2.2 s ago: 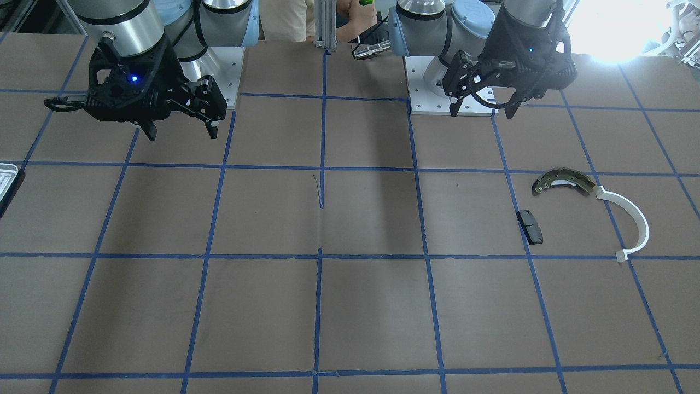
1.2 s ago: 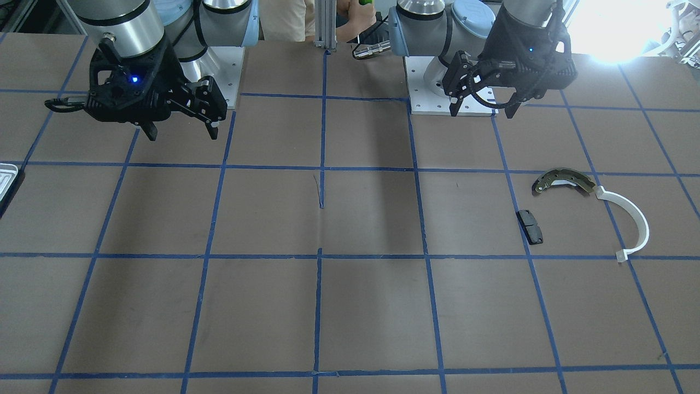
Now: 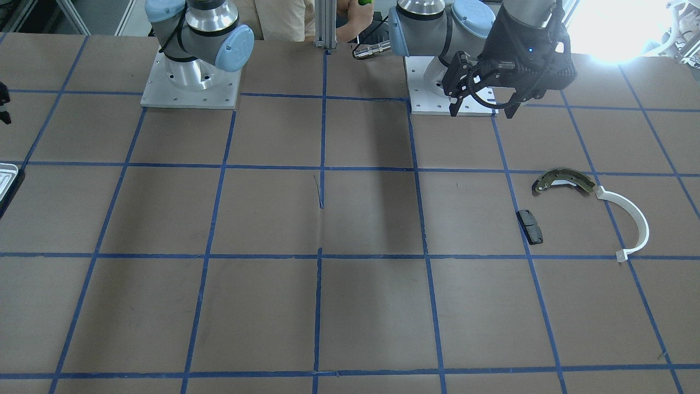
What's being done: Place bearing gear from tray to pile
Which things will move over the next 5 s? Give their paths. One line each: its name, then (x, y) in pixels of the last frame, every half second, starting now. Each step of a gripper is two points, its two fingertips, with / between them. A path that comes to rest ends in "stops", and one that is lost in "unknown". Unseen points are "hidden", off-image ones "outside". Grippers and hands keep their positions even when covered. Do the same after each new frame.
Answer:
robot's right gripper: (3, 121)/outside outside outside outside outside outside outside outside outside outside (51, 215)/(44, 225)

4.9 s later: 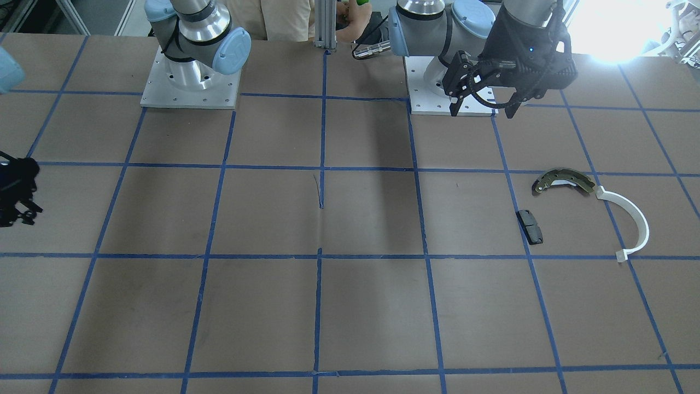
robot's left gripper: (505, 116)/(454, 114) (505, 116)/(454, 114) (505, 115)/(454, 114) (505, 116)/(454, 114) (505, 116)/(454, 114) (503, 118)/(453, 116) (474, 132)/(424, 129) (408, 172)/(361, 170) (362, 203)/(318, 201) (350, 233)/(309, 232) (345, 249)/(305, 251)
robot's right gripper: (36, 211)/(29, 221) (164, 222)/(154, 229) (252, 222)/(241, 226) (310, 237)/(301, 239) (334, 240)/(323, 242) (324, 241)/(290, 248) (215, 218)/(168, 229) (39, 180)/outside outside outside outside

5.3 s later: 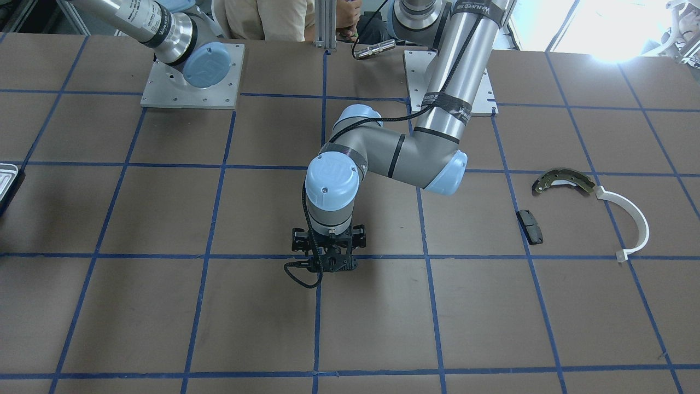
robot's left gripper: (347, 252)/(308, 255) (353, 255)/(319, 259) (341, 259)/(332, 260) (347, 260)/(338, 261) (412, 259)/(403, 259) (536, 256)/(527, 255) (584, 245)/(576, 243) (581, 239)/(560, 235) (592, 240)/(552, 233) (534, 238)/(492, 232) (441, 232)/(398, 230)
robot's right gripper: outside outside outside (67, 183)/(55, 184) (203, 195)/(192, 194) (294, 224)/(285, 223) (319, 227)/(308, 226) (308, 235)/(275, 232) (220, 201)/(167, 196) (197, 158)/(140, 156) (194, 159)/(136, 157)

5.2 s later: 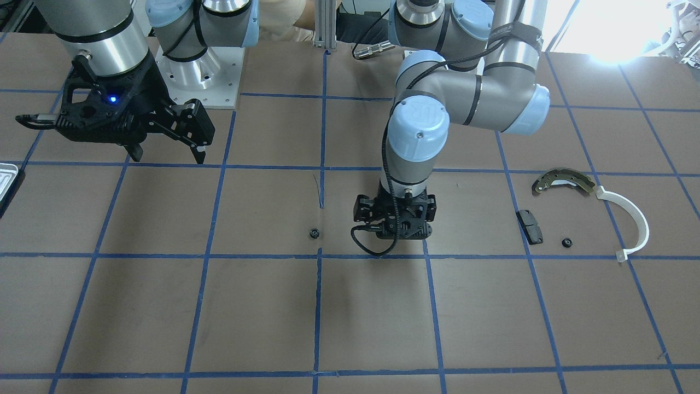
robot's left gripper: (413, 228)/(370, 228) (358, 225)/(319, 226) (335, 222)/(297, 226) (327, 223)/(293, 228) (322, 236)/(291, 241) (325, 236)/(292, 239) (319, 238)/(299, 240) (316, 240)/(307, 241) (366, 249)/(356, 249) (461, 237)/(450, 236) (554, 236)/(544, 234)

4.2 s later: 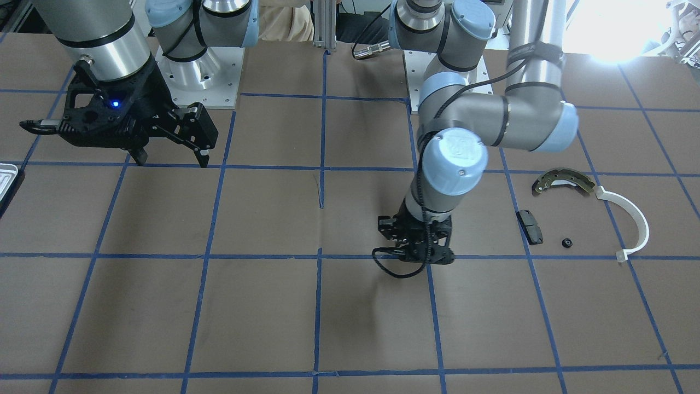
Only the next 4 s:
robot's left gripper: (410, 244)/(400, 244) (507, 235)/(497, 233) (585, 239)/(575, 237) (599, 244)/(589, 242) (598, 243)/(587, 240) (609, 234)/(574, 225) (580, 219)/(539, 213) (527, 177)/(479, 176) (491, 128)/(438, 127)

